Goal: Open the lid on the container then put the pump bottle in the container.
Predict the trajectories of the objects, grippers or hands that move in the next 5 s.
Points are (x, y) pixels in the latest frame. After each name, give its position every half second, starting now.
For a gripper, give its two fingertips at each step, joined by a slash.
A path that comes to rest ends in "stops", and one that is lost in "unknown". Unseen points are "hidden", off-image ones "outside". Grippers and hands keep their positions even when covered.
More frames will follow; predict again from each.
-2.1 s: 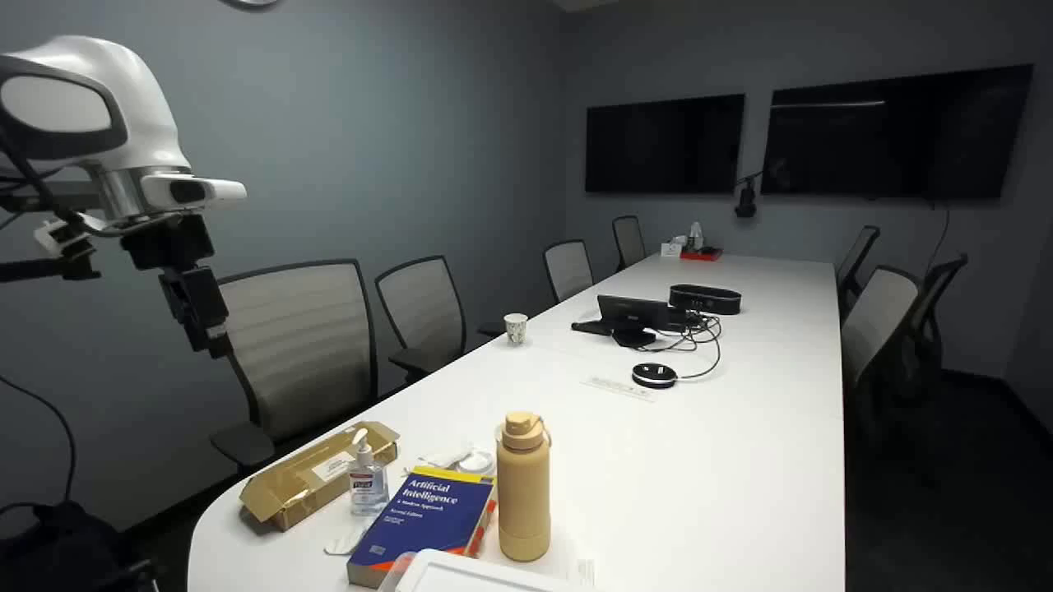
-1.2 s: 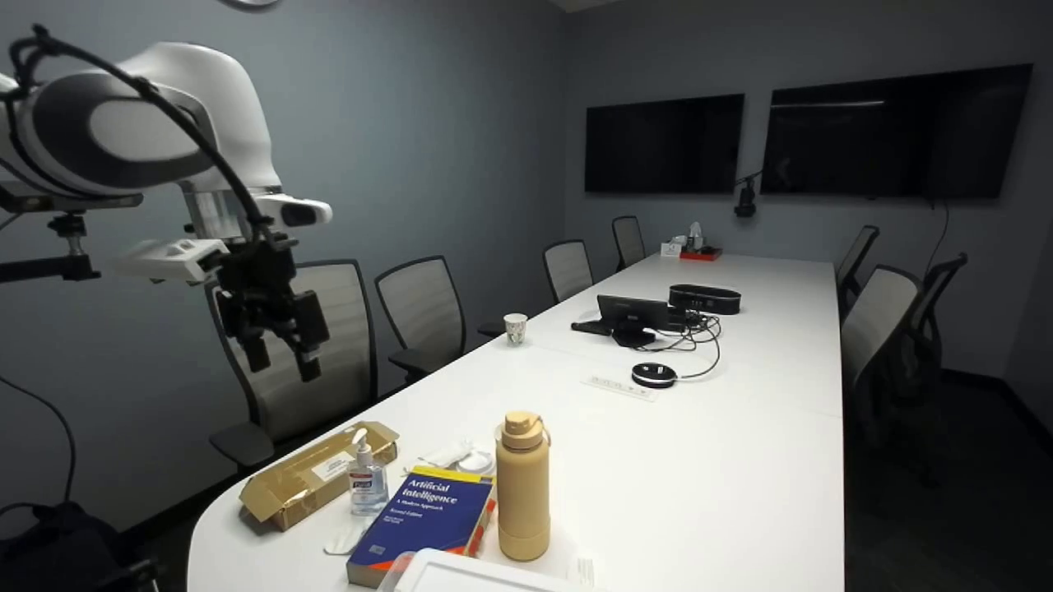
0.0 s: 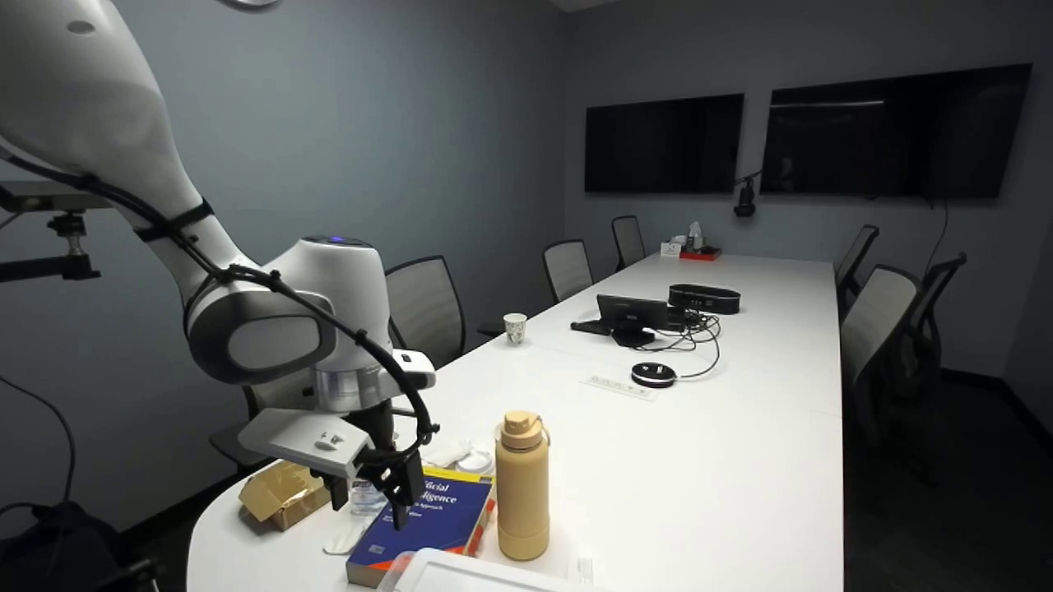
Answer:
gripper: (402, 522)/(345, 506) (400, 527)/(343, 510) (406, 556)/(351, 536) (425, 587)/(371, 569) (435, 590)/(383, 576) outside/(380, 581) (432, 588)/(384, 579) outside/(389, 587) outside/(395, 588) outside/(397, 588) outside

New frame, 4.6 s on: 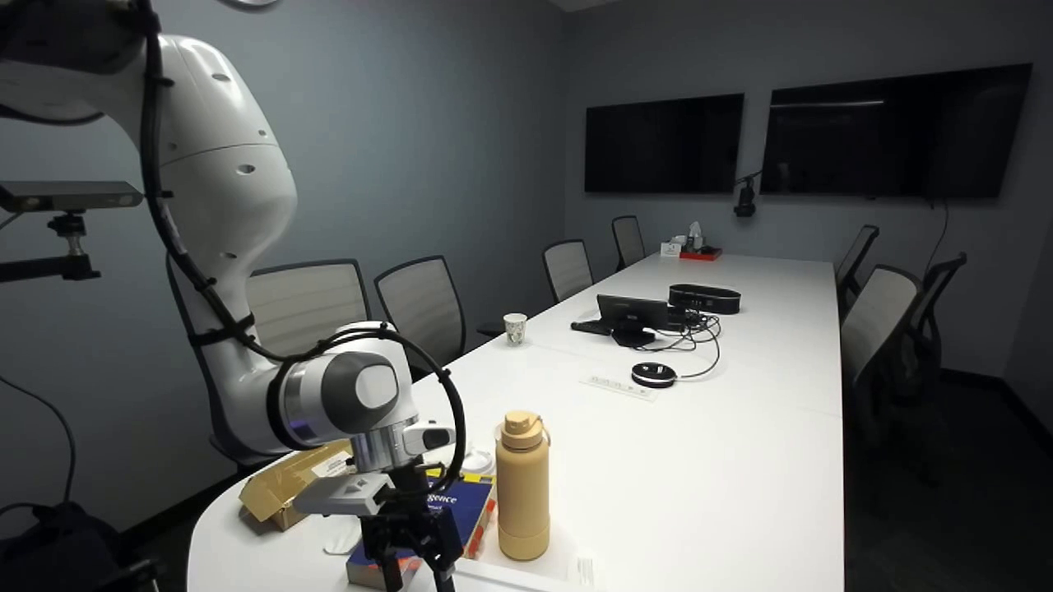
white plastic container lid: (489, 581) (497, 583) (505, 585) (519, 585) (538, 585) (552, 587) stops
gripper: outside/(398, 589) outside outside outside outside outside outside outside (501, 562)/(447, 557) (463, 519)/(411, 504) (426, 486)/(374, 470)

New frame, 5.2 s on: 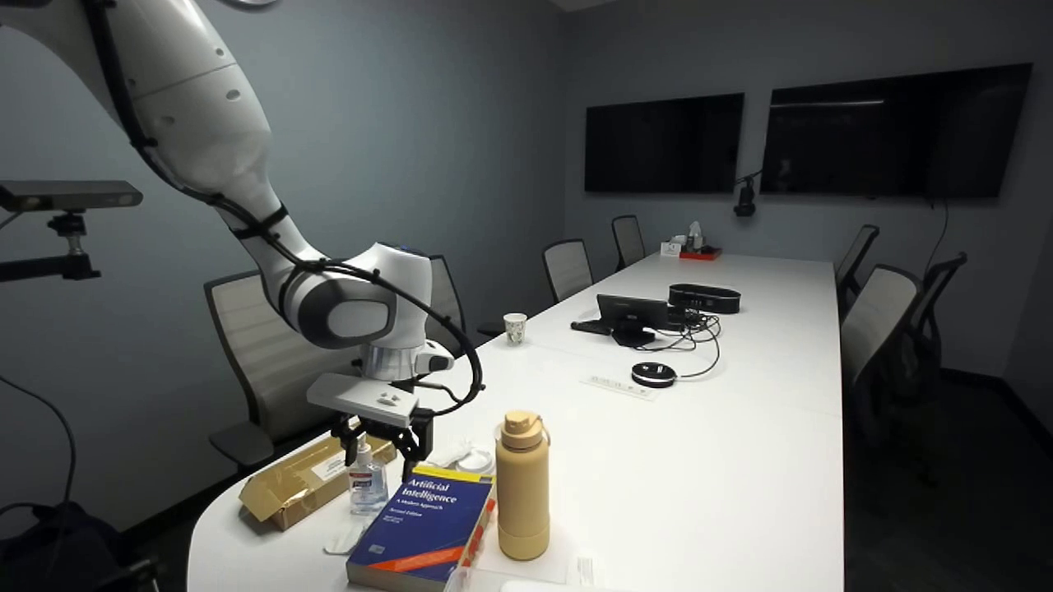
clear sanitizer pump bottle: (367, 479) (367, 479) (367, 479) (367, 479) (366, 479) (366, 479) (367, 478) (374, 472) (392, 464) (419, 470) (439, 500)
gripper: (407, 478)/(355, 465) (367, 460)/(314, 453) (359, 449)/(307, 445) (375, 444)/(325, 445) (381, 440)/(336, 443) (371, 445)/(353, 446) (369, 444)/(358, 445) (382, 440)/(371, 441) (398, 429)/(387, 428) (427, 421)/(416, 418) (442, 449)/(432, 444)

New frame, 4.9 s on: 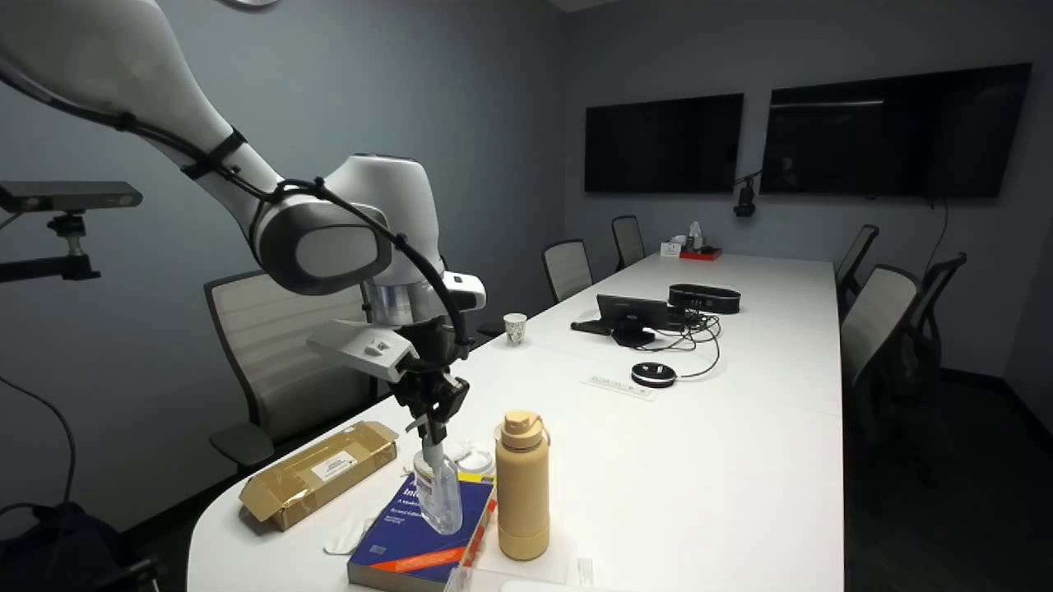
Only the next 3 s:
clear sanitizer pump bottle: (438, 488) (442, 532) (446, 566) (448, 577) hidden hidden hidden
gripper: (441, 438)/(430, 434) (446, 485)/(437, 476) (447, 534)/(440, 522) (459, 561)/(453, 548) (472, 586)/(467, 572) outside/(478, 580) outside/(471, 549)

